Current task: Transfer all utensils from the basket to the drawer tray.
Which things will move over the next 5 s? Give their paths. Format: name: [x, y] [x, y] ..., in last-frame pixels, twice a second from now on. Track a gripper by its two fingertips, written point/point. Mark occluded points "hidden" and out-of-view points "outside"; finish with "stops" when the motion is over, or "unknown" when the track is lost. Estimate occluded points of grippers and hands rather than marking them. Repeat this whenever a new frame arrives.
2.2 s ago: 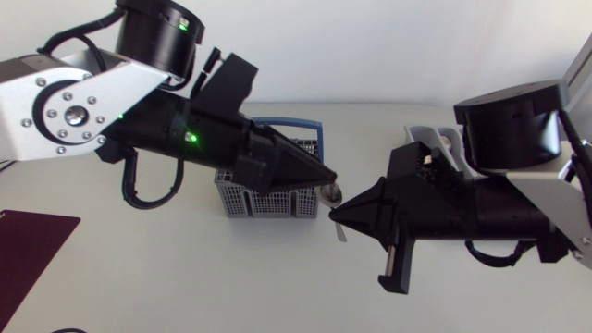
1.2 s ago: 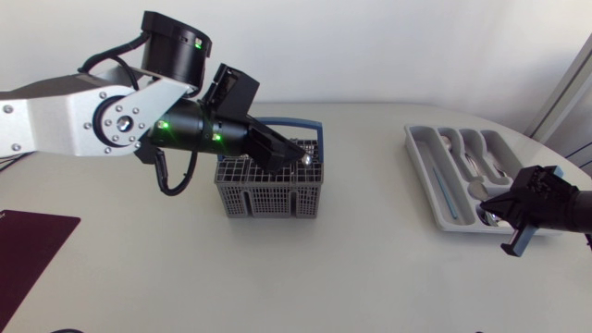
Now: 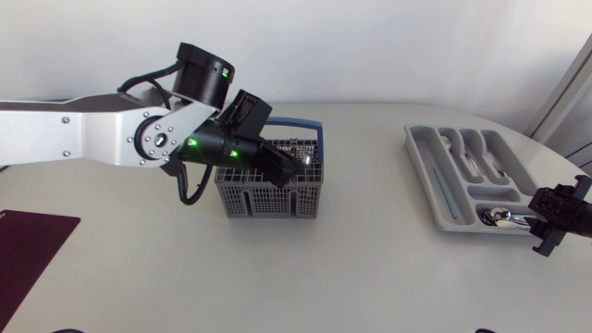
metal spoon: [305, 172] [305, 172] [305, 172] [305, 172] [305, 169] [306, 160] [306, 139] [311, 157] [324, 187] [333, 203] [335, 209]
robot's left gripper: [280, 151]/[307, 169] [288, 157]/[314, 172] [289, 150]/[310, 157] [304, 156]/[314, 159] [313, 158]/[315, 159] [314, 145]/[314, 145] [306, 115]/[306, 114] [306, 131]/[307, 131] [330, 183]/[331, 183] [337, 194]/[337, 194] [338, 197]/[338, 197]
robot's right gripper: [523, 222]/[535, 204] [519, 221]/[541, 192] [451, 220]/[472, 191] [431, 218]/[452, 190] [422, 221]/[442, 192] [415, 222]/[435, 191] [392, 219]/[412, 187] [363, 211]/[380, 175] [337, 234]/[347, 196] [331, 231]/[336, 209] [329, 224]/[329, 221]

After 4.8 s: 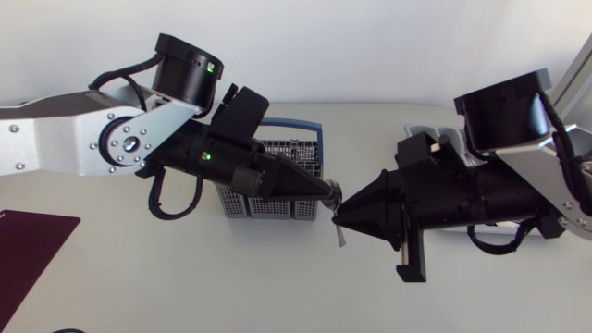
metal spoon: [336, 208] [334, 210] [334, 216] [397, 187] [472, 190] [509, 203] [515, 213] [510, 217] hidden hidden hidden
robot's left gripper: [338, 197]/[338, 197] [338, 199]/[338, 199] [328, 176]/[339, 192] [263, 129]/[294, 144] [226, 125]/[257, 138] [204, 129]/[236, 143] [185, 140]/[217, 154] [172, 148]/[205, 162] [193, 165]/[224, 181] [190, 162]/[222, 179] [161, 157]/[197, 174]
robot's right gripper: [331, 223]/[333, 214] [328, 224]/[328, 223] [328, 228]/[328, 228] [393, 198]/[393, 198] [470, 197]/[470, 197] [509, 210]/[509, 210] [516, 217]/[529, 203] [505, 203]/[539, 174] [409, 213]/[436, 178] [389, 220]/[414, 185] [344, 203]/[367, 166]

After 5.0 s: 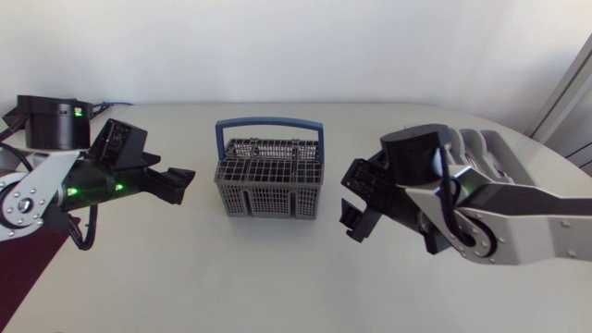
robot's left gripper: [161, 157]/[197, 174] [144, 153]/[183, 171] [134, 152]/[175, 170] [156, 167]/[192, 184] [192, 164]/[222, 181] [190, 164]/[221, 180] [186, 163]/[217, 178] [172, 154]/[205, 169] [131, 139]/[172, 154] [120, 143]/[164, 160] [108, 146]/[156, 164]
robot's right gripper: [344, 203]/[367, 166] [319, 194]/[341, 160] [321, 187]/[344, 152] [339, 183]/[364, 150] [332, 182]/[356, 150] [329, 182]/[353, 150] [324, 183]/[347, 150] [344, 184]/[368, 153] [401, 162]/[440, 133] [444, 156]/[495, 136] [447, 173]/[499, 155]

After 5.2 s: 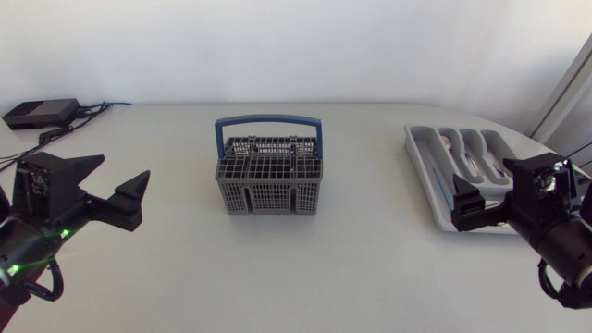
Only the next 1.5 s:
robot's left gripper: [105, 153]/[154, 171] [93, 161]/[144, 176] [78, 174]/[132, 186] [77, 201]/[129, 206]
robot's right gripper: [450, 178]/[503, 162] [460, 186]/[517, 176] [467, 195]/[523, 190] [467, 204]/[520, 203]

